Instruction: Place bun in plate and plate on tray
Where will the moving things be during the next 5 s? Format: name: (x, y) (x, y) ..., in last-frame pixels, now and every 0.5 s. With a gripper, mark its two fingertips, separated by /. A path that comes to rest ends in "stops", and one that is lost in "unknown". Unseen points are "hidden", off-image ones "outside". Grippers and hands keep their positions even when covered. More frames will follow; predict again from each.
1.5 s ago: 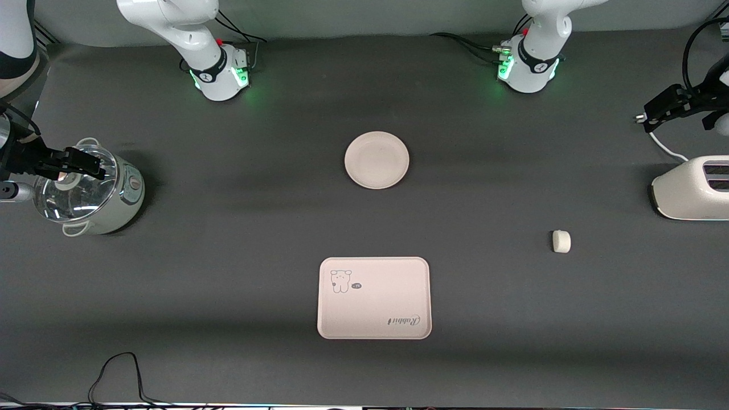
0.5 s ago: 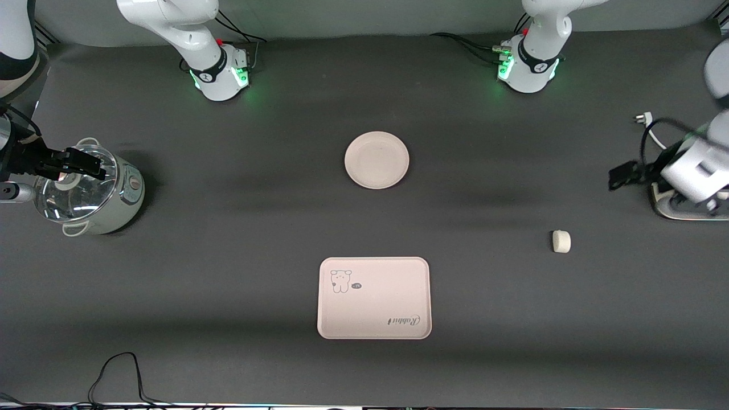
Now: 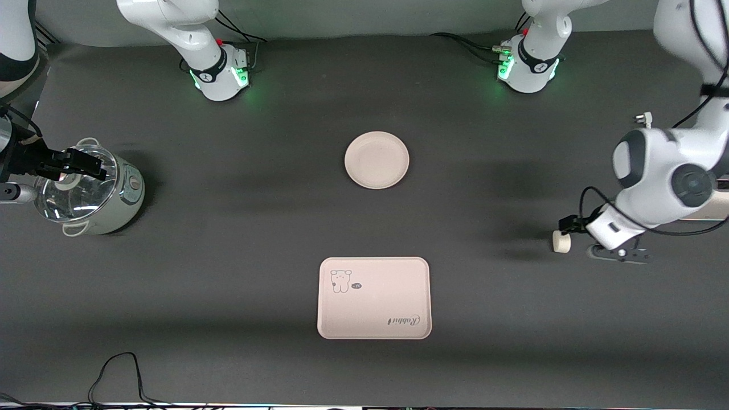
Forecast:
small white bun: (562, 241) (564, 241) (566, 240) (571, 234) (535, 183) hidden hidden hidden hidden hidden hidden
robot's left gripper: (566, 231)/(601, 235) (547, 240)/(577, 245) (559, 243)/(569, 245) (570, 235)/(579, 236) (529, 181)/(540, 181) (427, 136)/(439, 135) (371, 138)/(381, 137) (371, 160)/(381, 158) (362, 160)/(385, 156) (369, 173)/(399, 166) (416, 197)/(452, 186)
robot's right gripper: (61, 177)/(103, 176) (62, 177)/(103, 177) (62, 177)/(104, 177) (61, 178)/(103, 178) (61, 179)/(103, 178) (62, 179)/(104, 178) (63, 179)/(104, 178) (63, 179)/(105, 178) (63, 179)/(105, 178) (63, 179)/(105, 178) (94, 175)/(136, 171)

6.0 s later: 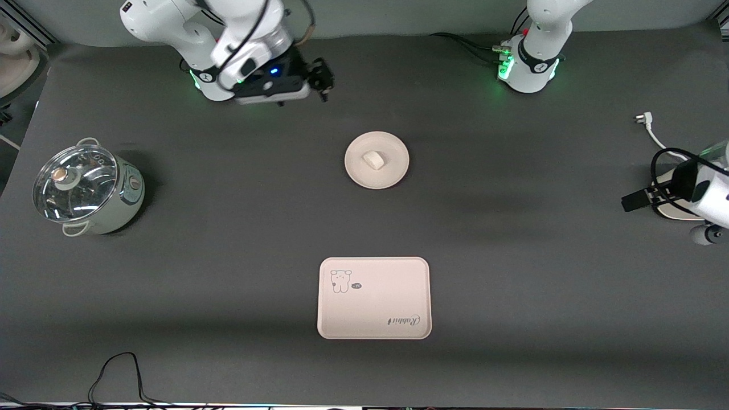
small white bun: (374, 161) (374, 161) (374, 161) (374, 161) (374, 161) (374, 161) (374, 161) (374, 161) (374, 163) (375, 165) (367, 144)
round white plate: (377, 159) (377, 159) (377, 159) (377, 159) (377, 159) (377, 159) (377, 159) (377, 160) (378, 163) (378, 166) (371, 144)
robot's left gripper: (626, 206)/(670, 193) (639, 197)/(688, 190) (626, 185)/(674, 180) (635, 164)/(684, 161) (637, 163)/(686, 160) (634, 160)/(681, 157) (627, 158)/(675, 156) (627, 157)/(674, 156) (634, 156)/(682, 154) stops
robot's right gripper: (284, 103)/(324, 99) (310, 91)/(347, 86) (316, 111)/(350, 106) (324, 136)/(354, 133) (332, 158)/(359, 155) (332, 164)/(358, 162) (331, 166)/(357, 163) (341, 167)/(351, 166) (347, 167)/(348, 167) (347, 167)/(348, 167) (335, 144)/(336, 144)

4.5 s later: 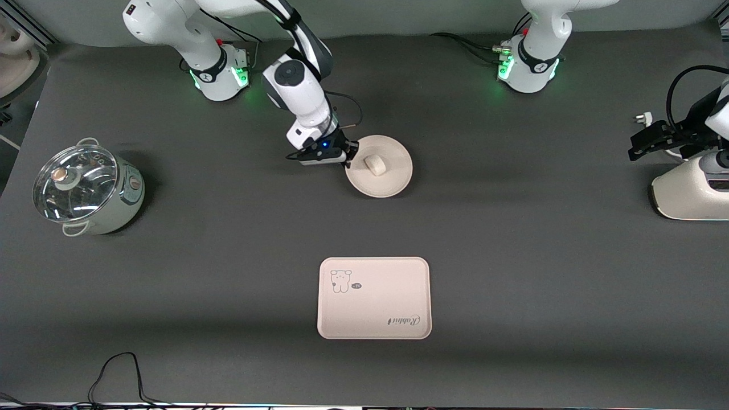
small white bun: (375, 165) (367, 144) (366, 160) (374, 217) (378, 269) (377, 284) (375, 290) stops
round white plate: (378, 166) (371, 144) (370, 161) (377, 218) (381, 270) (380, 286) (378, 292) stops
robot's left gripper: (633, 156)/(681, 154) (632, 156)/(680, 154) (631, 157)/(679, 156) (631, 158)/(680, 156) (632, 158)/(680, 156) (634, 159)/(682, 157) (638, 160)/(687, 157) (639, 161)/(688, 158) (638, 161)/(686, 158) (630, 163)/(678, 160) (616, 157)/(666, 156)
robot's right gripper: (346, 167)/(348, 167) (335, 144)/(336, 143) (331, 157)/(333, 157) (339, 227)/(341, 227) (342, 274)/(344, 274) (343, 285)/(345, 285) (343, 291)/(344, 292) (336, 293)/(354, 295) (311, 274)/(342, 277) (214, 224)/(252, 226) (105, 178)/(147, 174)

